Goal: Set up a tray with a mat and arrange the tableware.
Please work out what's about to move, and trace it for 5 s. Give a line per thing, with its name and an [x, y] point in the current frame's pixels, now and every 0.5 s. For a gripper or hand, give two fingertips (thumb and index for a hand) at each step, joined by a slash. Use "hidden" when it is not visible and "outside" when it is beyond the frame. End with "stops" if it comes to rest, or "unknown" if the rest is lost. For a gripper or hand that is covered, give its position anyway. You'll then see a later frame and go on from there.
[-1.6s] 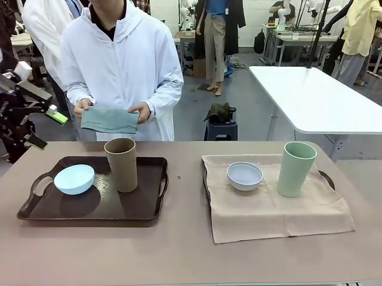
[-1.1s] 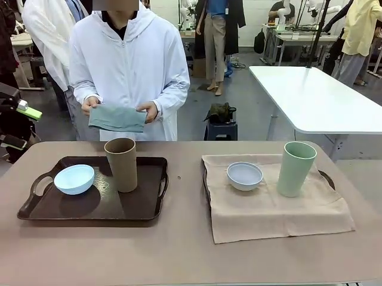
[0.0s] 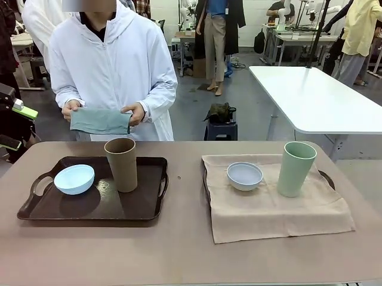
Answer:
teal cloth mat: [100, 121] [111, 118] [121, 117] [124, 114] [127, 112] [128, 112] [128, 110] [132, 111] [131, 111] [130, 114] [127, 117]
hand on the left: [76, 110]/[78, 113] [87, 109]/[89, 111] [98, 114]/[100, 116] [105, 100]/[107, 107] [111, 88]/[112, 100] [111, 86]/[111, 97] [110, 82]/[115, 93] [115, 82]/[119, 91] [113, 85]/[117, 94] [105, 87]/[109, 95] [89, 90]/[92, 97]
hand on the right: [121, 111]/[125, 117] [131, 108]/[133, 115] [134, 100]/[132, 109] [128, 92]/[124, 99] [122, 86]/[116, 91] [119, 85]/[115, 90] [119, 82]/[120, 88] [118, 82]/[122, 87] [122, 85]/[124, 90] [134, 87]/[138, 92] [155, 90]/[160, 94]
robot's left gripper: [36, 118]/[21, 146] [36, 118]/[21, 146] [36, 118]/[21, 146] [36, 118]/[21, 146] [39, 127]/[17, 147] [31, 122]/outside [16, 94]/outside [19, 87]/outside [20, 88]/outside [61, 136]/[28, 139] [56, 152]/[24, 156]
robot's right gripper: outside outside outside outside outside [329, 105]/[318, 99] [248, 109]/[235, 119] [229, 121]/[219, 134] [224, 116]/[216, 131] [173, 129]/[169, 148] [152, 140]/[151, 160]

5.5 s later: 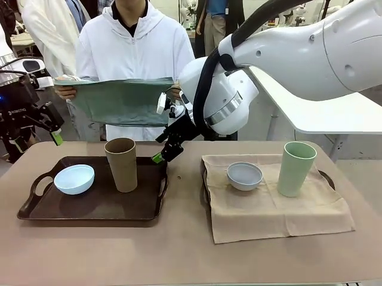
light blue bowl: [74, 179] [74, 179] [74, 179] [74, 179] [74, 179] [74, 179] [74, 179] [73, 176] [70, 168] [68, 160] [58, 144]
tall brown cup: [122, 164] [122, 164] [122, 164] [122, 164] [122, 164] [122, 163] [121, 162] [121, 157] [122, 148] [123, 139] [121, 122]
teal cloth mat: [118, 102] [106, 100] [98, 89] [108, 95] [114, 103] [120, 107] [127, 113] [125, 113] [120, 111] [115, 109] [112, 102]
hand on the left: [63, 80]/[73, 88] [55, 69]/[66, 76] [65, 33]/[74, 45] [98, 44]/[99, 51] [117, 70]/[113, 74] [116, 72]/[113, 80] [120, 76]/[117, 85] [114, 80]/[112, 88] [100, 78]/[98, 86] [86, 77]/[85, 84] [71, 65]/[71, 74]
hand on the right: [171, 87]/[171, 92] [167, 92]/[165, 96] [152, 104]/[151, 111] [136, 97]/[135, 101] [122, 73]/[120, 75] [123, 76]/[121, 79] [124, 79]/[121, 84] [126, 82]/[124, 88] [134, 89]/[132, 94] [141, 96]/[140, 101] [150, 89]/[149, 94]
robot's left gripper: [59, 145]/[28, 151] [61, 148]/[30, 153] [60, 155]/[30, 156] [57, 165]/[27, 166] [64, 171]/[35, 171] [71, 177]/[43, 178] [77, 182]/[59, 183] [77, 179]/[62, 180] [70, 179]/[68, 179] [64, 177]/[63, 177] [40, 148]/[39, 148]
robot's right gripper: [158, 143]/[155, 161] [156, 145]/[153, 163] [151, 150]/[147, 166] [140, 160]/[136, 176] [131, 158]/[127, 175] [124, 161]/[121, 177] [122, 164]/[119, 175] [122, 162]/[119, 176] [120, 168]/[119, 170] [125, 155]/[122, 169] [126, 120]/[121, 135]

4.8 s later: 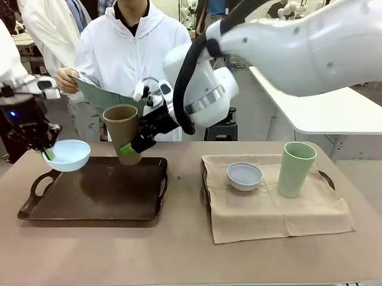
light blue bowl: [66, 155] [46, 128] [34, 111] [34, 111] [34, 111] [33, 110] [33, 110] [33, 110] [33, 110] [43, 130] [54, 153]
tall brown cup: [124, 133] [116, 104] [112, 87] [112, 87] [112, 88] [112, 88] [112, 88] [112, 88] [112, 88] [121, 106] [129, 130]
teal cloth mat: [112, 107] [112, 95] [107, 102] [95, 136] [90, 175] [91, 201] stops
hand on the left: [78, 76]/[76, 83] [61, 49]/[63, 59] [43, 55]/[45, 66] [23, 108]/[21, 121] [10, 158]/[5, 171] [23, 177]/[14, 184] [58, 156]/[49, 157] [81, 136]/[75, 137] [98, 146]/[94, 151] [95, 149]/[92, 155] [92, 149]/[89, 155]
hand on the right: [145, 99]/[144, 105] [158, 72]/[156, 79] [165, 76]/[162, 83] [161, 125]/[162, 132] [157, 170]/[163, 179] [162, 176]/[174, 187] [162, 155]/[169, 160] [167, 135]/[168, 139] [179, 144]/[183, 150] [178, 146]/[183, 153] [176, 146]/[180, 153]
robot's left gripper: [52, 159]/[50, 159] [25, 131]/[23, 132] [14, 114]/[12, 115] [15, 115]/[13, 116] [15, 115]/[13, 116] [15, 115]/[13, 116] [15, 115]/[13, 116] [15, 115]/[13, 116] [15, 115]/[13, 116] [23, 129]/[21, 130] [39, 158]/[38, 158]
robot's right gripper: [126, 135]/[122, 150] [121, 101]/[115, 117] [117, 94]/[111, 109] [116, 92]/[110, 108] [116, 92]/[110, 108] [116, 92]/[110, 108] [116, 92]/[110, 108] [116, 92]/[110, 108] [116, 92]/[110, 108] [124, 102]/[119, 117] [131, 133]/[126, 148]

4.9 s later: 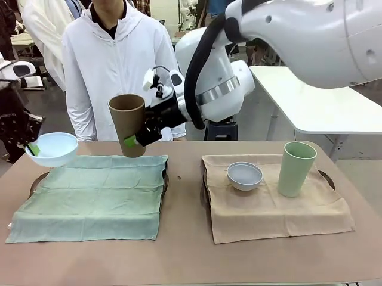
light blue bowl: [52, 150] [61, 164] [68, 174] [72, 176] [76, 178] [79, 180] [79, 182] stops
tall brown cup: [129, 125] [131, 149] [132, 165] [133, 165] [134, 165] [135, 166] stops
hand on the left: [90, 149]/[86, 155] [103, 149]/[99, 155] [112, 149]/[108, 156] [114, 149]/[110, 156] [115, 149]/[112, 156] [116, 149]/[112, 156] [115, 149]/[112, 156] [115, 149]/[111, 156] [115, 149]/[111, 156] stops
hand on the right: [175, 146]/[179, 153] [182, 146]/[185, 153] [187, 146]/[190, 153] [190, 146]/[193, 153] [192, 146]/[196, 153] [193, 146]/[197, 153] [191, 146]/[195, 153] stops
robot's left gripper: [37, 154]/[35, 154] [49, 171]/[47, 171] [56, 181]/[54, 181] [64, 183]/[62, 183] [66, 182]/[65, 182] [67, 183]/[66, 183] [72, 185]/[62, 186] [73, 183]/[52, 184] [50, 175]/[26, 175] [33, 162]/[7, 162] [26, 135]/outside
robot's right gripper: [131, 128]/[126, 143] [132, 155]/[127, 170] [133, 167]/[130, 181] [134, 166]/[131, 180] [135, 166]/[132, 180] [137, 168]/[134, 182] [138, 167]/[134, 183] [143, 168]/[140, 185] [166, 149]/[160, 163] [209, 145]/[195, 154] [222, 117]/[197, 124]

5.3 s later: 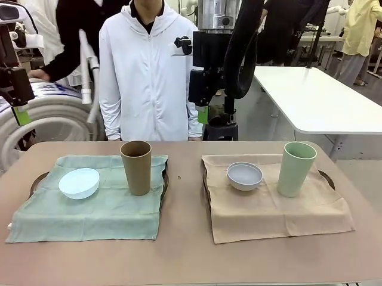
robot's left gripper: [24, 124]/outside [24, 126]/outside [24, 126]/outside [24, 126]/outside [41, 137]/[12, 139] [55, 126]/[37, 139] [45, 108]/[35, 131] [6, 109]/outside outside stops
robot's right gripper: [229, 114]/[203, 122] [227, 113]/[201, 121] [227, 113]/[201, 121] [227, 113]/[201, 121] [240, 124]/[214, 127] [269, 125]/[251, 114] [322, 137]/[310, 116] [367, 141]/[364, 114] outside outside outside

